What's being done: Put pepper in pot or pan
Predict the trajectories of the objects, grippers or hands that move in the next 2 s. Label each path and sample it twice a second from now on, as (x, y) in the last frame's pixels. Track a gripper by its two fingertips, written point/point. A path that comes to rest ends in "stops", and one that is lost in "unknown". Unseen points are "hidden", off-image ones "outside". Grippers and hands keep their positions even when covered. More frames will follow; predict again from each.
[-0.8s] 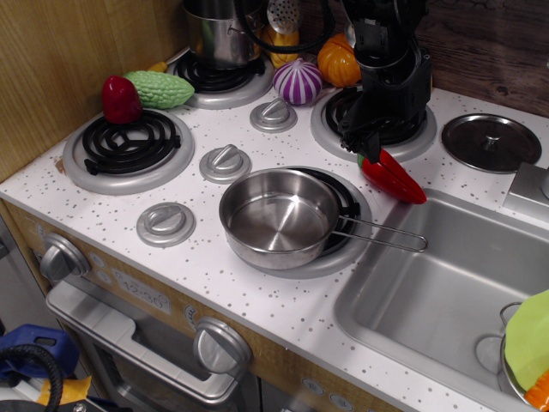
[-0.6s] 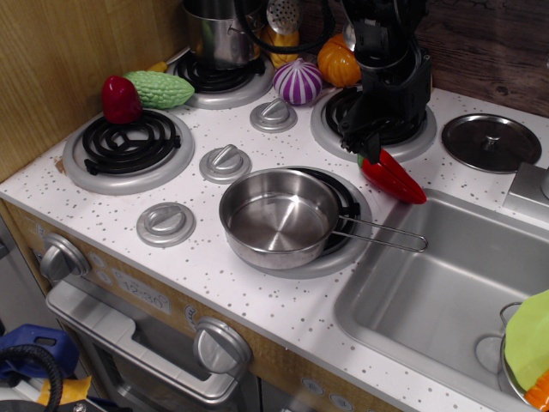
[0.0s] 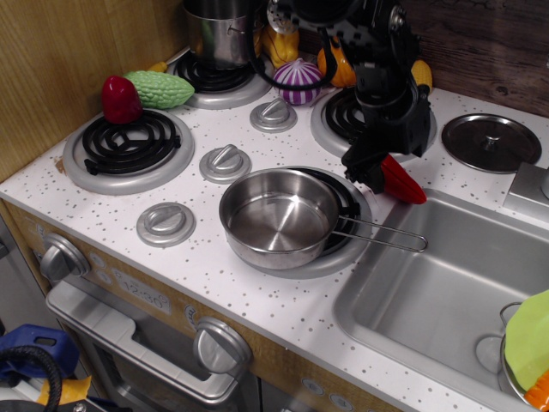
red chili pepper: (391, 177) (390, 174) (383, 145) (368, 98) (359, 115)
black robot gripper: (377, 192)/(408, 163) (373, 189)/(399, 165) (361, 159)/(384, 139) (337, 110)/(364, 89) (327, 128)/(353, 106)

